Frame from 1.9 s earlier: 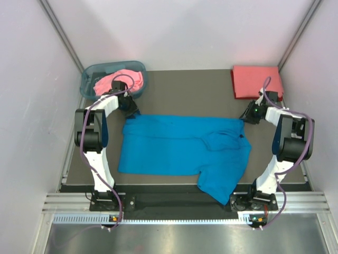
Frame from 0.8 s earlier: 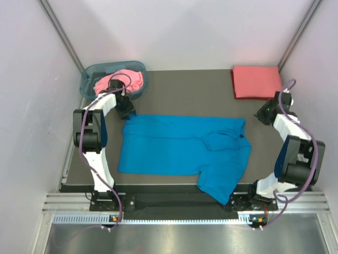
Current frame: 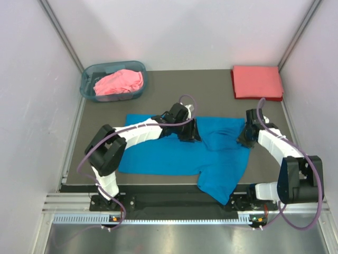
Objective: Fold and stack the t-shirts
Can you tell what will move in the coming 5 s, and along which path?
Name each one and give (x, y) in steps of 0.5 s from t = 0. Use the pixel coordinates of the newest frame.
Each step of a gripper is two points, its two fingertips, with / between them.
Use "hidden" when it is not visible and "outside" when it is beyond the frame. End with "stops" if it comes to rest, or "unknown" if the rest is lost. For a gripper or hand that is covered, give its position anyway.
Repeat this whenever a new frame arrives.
robot's left gripper: (195, 141)/(201, 141) (203, 148)/(209, 147) (206, 149)/(212, 147) (210, 149)/(210, 149) (209, 148)/(209, 148) (205, 151)/(205, 151) (205, 152)/(205, 152) (203, 153)/(203, 153) (201, 153)/(202, 153) (215, 150)/(219, 152) (228, 161)/(232, 165)
robot's right gripper: (239, 143)/(241, 145) (237, 146)/(240, 148) (238, 145)/(240, 147) (241, 146)/(241, 146) (243, 146)/(243, 146) (242, 151)/(242, 151) (242, 153)/(242, 153) (238, 160)/(238, 160) (238, 158)/(239, 159) (245, 132)/(248, 136) (244, 122)/(246, 125)

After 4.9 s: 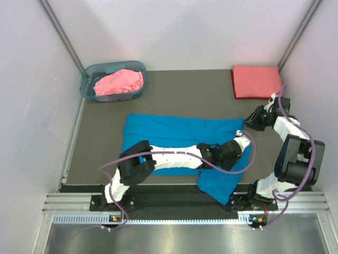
robot's left gripper: (229, 161)/(233, 164) (232, 159)/(235, 164) (231, 163)/(232, 163) (229, 163)/(229, 163) (233, 162)/(233, 162) (220, 150)/(225, 154) (168, 108)/(173, 108) (151, 114)/(156, 113) (146, 111)/(151, 110) (135, 108)/(140, 107) (130, 126)/(135, 124)
robot's right gripper: (244, 122)/(246, 125) (241, 122)/(244, 124) (240, 121)/(243, 123) (242, 124)/(242, 124) (244, 123)/(244, 123) (245, 118)/(248, 121) (242, 117)/(245, 120) (247, 121)/(247, 121) (247, 117)/(248, 118) (249, 117)/(251, 119) (244, 139)/(245, 140)

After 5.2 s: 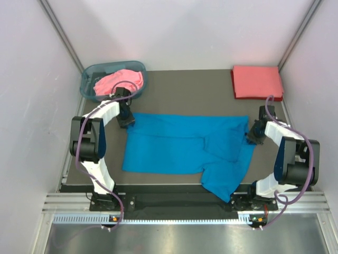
robot's left gripper: (128, 128)/(132, 126) (125, 132)/(130, 130) (135, 133)/(140, 130) (140, 135)/(145, 132) (140, 135)/(144, 132) (138, 135)/(143, 132) (122, 135)/(127, 131) (120, 144)/(124, 140) stops
robot's right gripper: (249, 142)/(250, 143) (250, 139)/(252, 140) (219, 151)/(222, 151) (213, 193)/(219, 191) (215, 197)/(220, 194) (217, 197)/(219, 196) (216, 191)/(216, 191) (219, 194)/(223, 192) (220, 198)/(224, 196) stops

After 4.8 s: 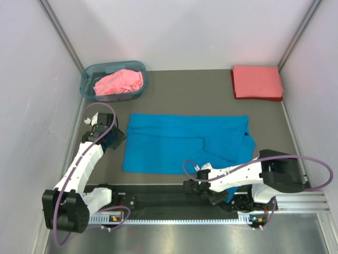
robot's left gripper: (120, 142)/(125, 138) (120, 142)/(124, 137) (115, 145)/(119, 140) (120, 152)/(124, 147) (119, 161)/(122, 156) (122, 173)/(125, 168) (124, 176)/(126, 172) (124, 173)/(127, 169) (124, 173)/(126, 168) (124, 175)/(126, 171) (126, 171)/(126, 171)
robot's right gripper: (221, 199)/(225, 197) (223, 199)/(226, 198) (222, 195)/(222, 195) (223, 184)/(223, 184) (225, 171)/(225, 171) (226, 166)/(226, 166) (227, 164)/(227, 164) stops

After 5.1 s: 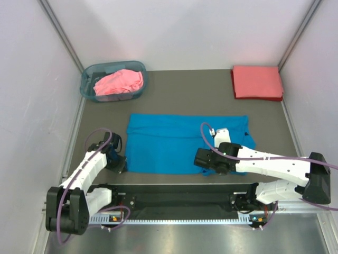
blue t-shirt: (190, 144) (189, 143) (189, 143) (189, 143) (189, 143) (189, 138) (189, 135) stops
robot's left gripper: (126, 170)/(126, 170) (124, 162)/(124, 162) (123, 172)/(126, 165) (125, 173)/(126, 170) (125, 165)/(125, 165) (126, 152)/(126, 152) (126, 139)/(126, 139) (128, 137)/(128, 137) (125, 132)/(129, 126) (128, 134)/(132, 129) (131, 136)/(135, 131)
robot's right gripper: (228, 161)/(228, 161) (227, 155)/(227, 155) (228, 155)/(228, 155) (229, 154)/(229, 154) (232, 151)/(232, 151) (243, 138)/(243, 138) (245, 126)/(245, 126) (244, 118)/(244, 118) (242, 119)/(242, 119) (241, 117)/(241, 117) (235, 114)/(235, 114)

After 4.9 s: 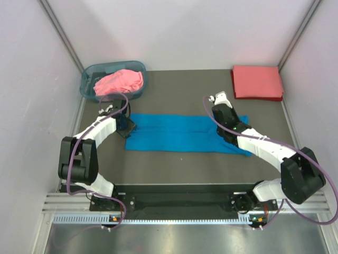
robot's right gripper: (236, 115)/(236, 115) (229, 110)/(229, 110) (224, 111)/(224, 111) (229, 102)/(232, 100) (213, 114)/(216, 114) (208, 119)/(210, 119) (220, 131)/(222, 131) (217, 122)/(220, 122) (218, 125)/(222, 125) (218, 125)/(221, 125) (218, 123)/(218, 123)

